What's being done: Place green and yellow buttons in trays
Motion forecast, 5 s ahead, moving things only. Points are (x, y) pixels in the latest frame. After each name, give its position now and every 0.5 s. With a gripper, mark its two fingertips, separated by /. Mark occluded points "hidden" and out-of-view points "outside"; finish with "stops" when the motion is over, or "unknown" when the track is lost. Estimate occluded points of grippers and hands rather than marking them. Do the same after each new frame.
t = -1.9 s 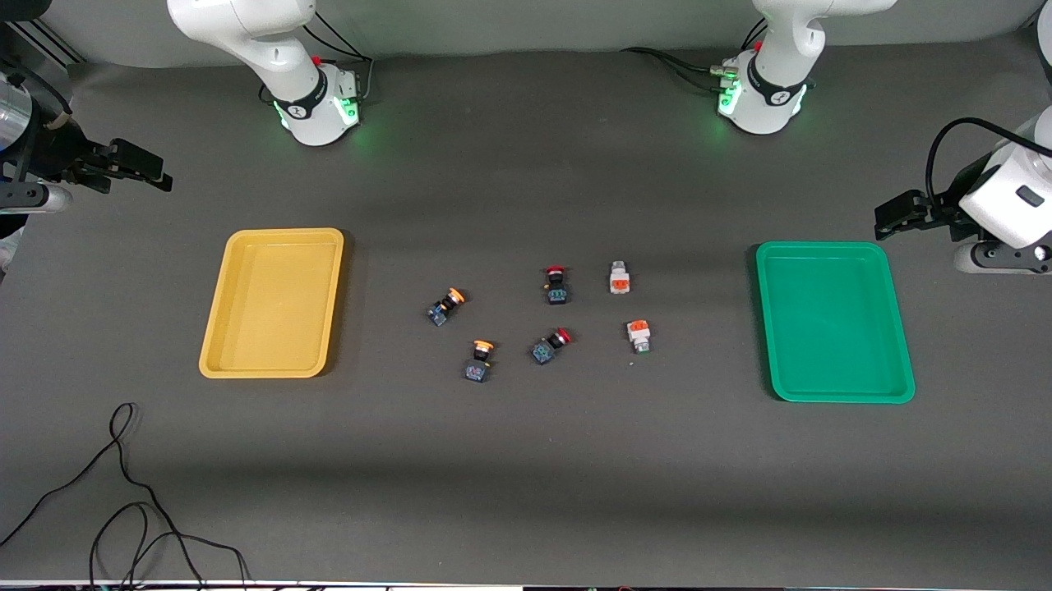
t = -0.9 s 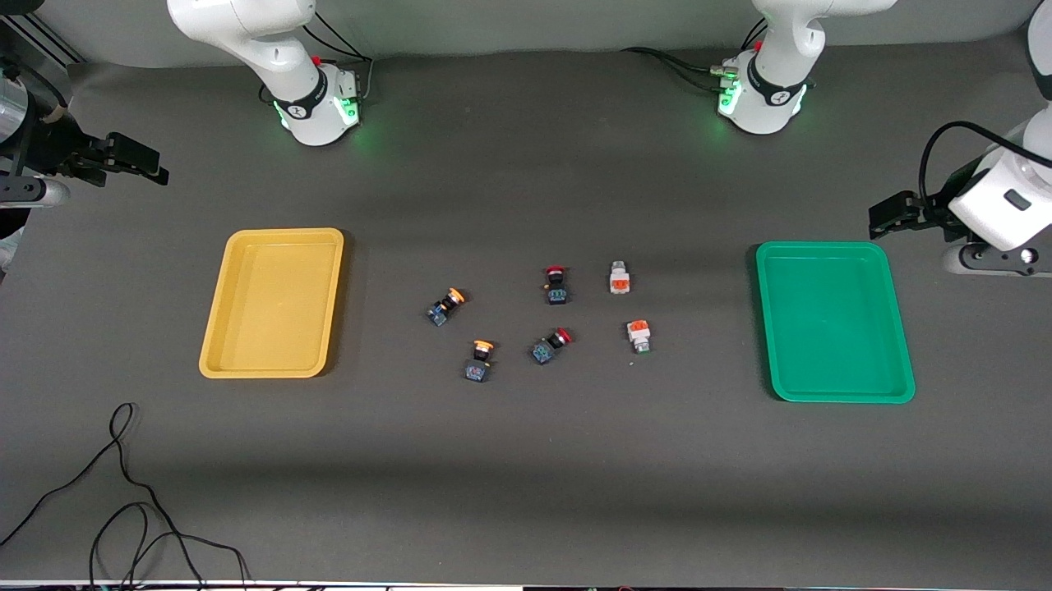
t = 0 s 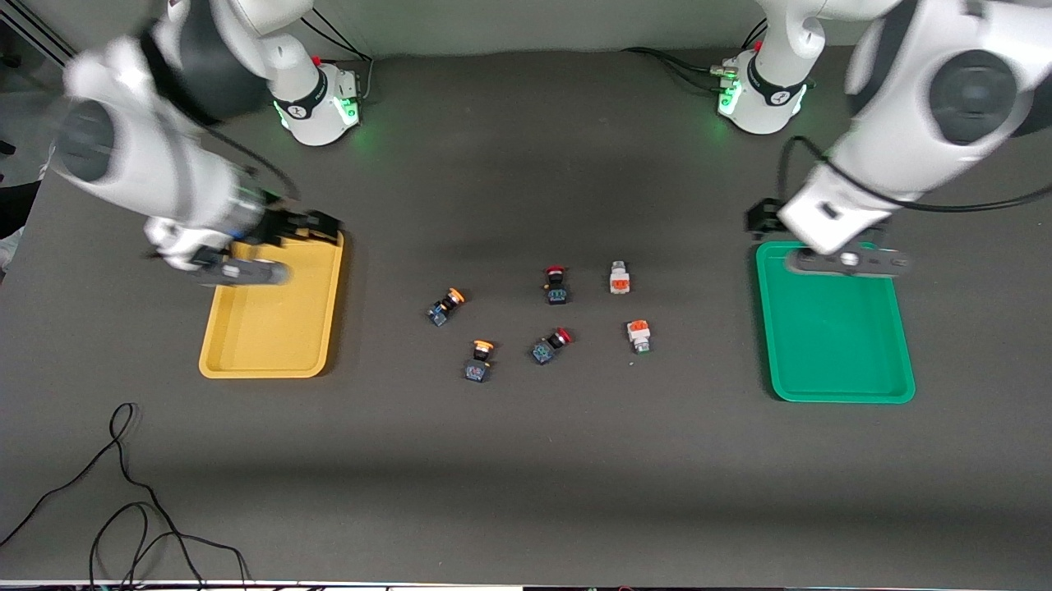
yellow-capped black button: (445, 305) (445, 305) (446, 305) (447, 302) (449, 295) (438, 292) (379, 287) (270, 274) (221, 279) (242, 302) (252, 314)
white and orange button: (618, 277) (618, 277) (618, 277) (618, 277) (618, 277) hidden hidden hidden (767, 280) (802, 310) (808, 331)
robot's left gripper: (755, 234)/(817, 236) (646, 217)/(702, 214) (618, 214)/(670, 213) (603, 246)/(648, 242) (599, 273)/(640, 273) (605, 282)/(632, 282) (616, 293)/(634, 292) (656, 277)/(679, 273) (816, 282)/(840, 278) (830, 314)/(852, 312) (796, 338)/(815, 337)
robot's right gripper: (288, 243)/(340, 242) (391, 296)/(437, 298) (427, 313)/(468, 317) (421, 311)/(460, 316) (429, 312)/(454, 315) (430, 309)/(447, 312) (375, 309)/(394, 312) (229, 284)/(248, 286) (219, 306)/(236, 307) (234, 325)/(250, 326) (247, 322)/(285, 324)

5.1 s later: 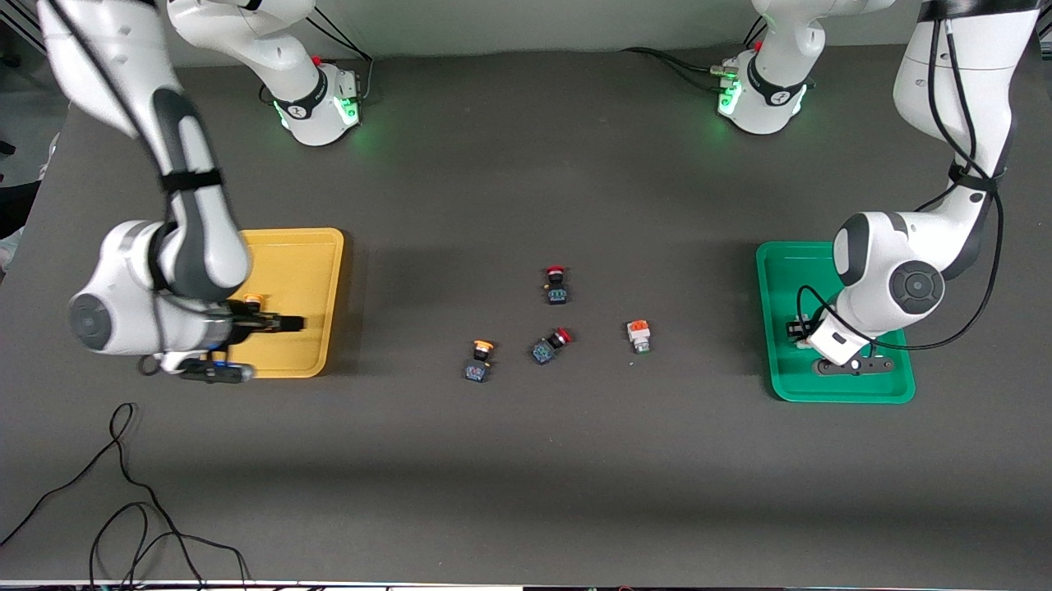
yellow-capped black button: (478, 361) (478, 361) (478, 361) (481, 363) (433, 364) (326, 361) (263, 325) (293, 314) (303, 317) stops
white and orange button: (638, 335) (638, 335) (638, 335) (638, 335) (638, 335) hidden hidden hidden (763, 294) (888, 300) (855, 311)
robot's left gripper: (794, 338)/(815, 337) (814, 337)/(862, 334) (852, 316)/(909, 314) (713, 306)/(768, 303) (624, 316)/(673, 309) (622, 342)/(665, 333) (628, 338)/(653, 332) (640, 335)/(659, 330) (737, 297)/(761, 292) (882, 298)/(905, 297) (844, 314)/(864, 314)
robot's right gripper: (263, 321)/(303, 323) (396, 314)/(438, 320) (464, 346)/(503, 356) (473, 361)/(498, 368) (453, 369)/(471, 374) (322, 362)/(342, 365) (261, 324)/(278, 326) (290, 314)/(306, 315) (284, 313)/(308, 314) (273, 319)/(309, 320) (272, 321)/(309, 322)

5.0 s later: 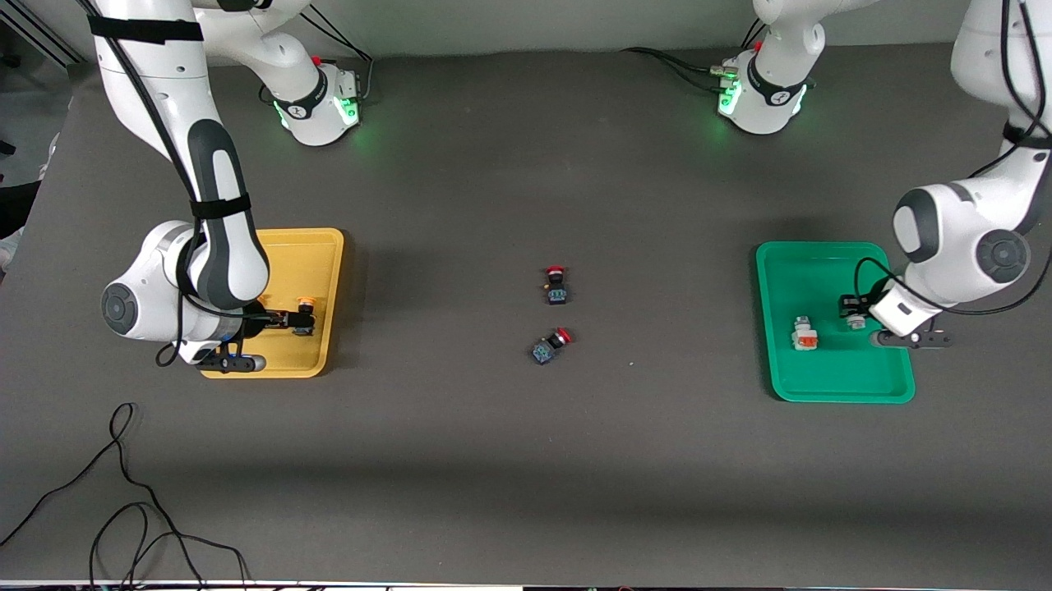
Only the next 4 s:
robot's left gripper: (843, 314)/(862, 314) (845, 317)/(888, 320) (938, 285)/(997, 288) (952, 239)/(1021, 246) (882, 224)/(953, 229) stops
robot's right gripper: (272, 321)/(309, 322) (245, 323)/(283, 322) (183, 309)/(224, 303) (138, 296)/(186, 285) (127, 280)/(181, 270) (124, 252)/(177, 244) (143, 245)/(195, 242) (126, 227)/(181, 224) (126, 216)/(182, 212)

